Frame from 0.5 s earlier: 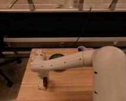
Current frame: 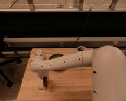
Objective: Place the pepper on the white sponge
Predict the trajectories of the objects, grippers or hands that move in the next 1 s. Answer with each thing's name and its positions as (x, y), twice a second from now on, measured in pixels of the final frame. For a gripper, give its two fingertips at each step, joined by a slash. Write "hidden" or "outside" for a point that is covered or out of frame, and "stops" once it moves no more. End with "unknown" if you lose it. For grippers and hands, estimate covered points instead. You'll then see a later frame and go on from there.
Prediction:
dark red pepper: (45, 82) (43, 83) (42, 83)
robot's right gripper: (45, 78)/(44, 79) (46, 79)/(39, 81) (47, 78)/(34, 84)

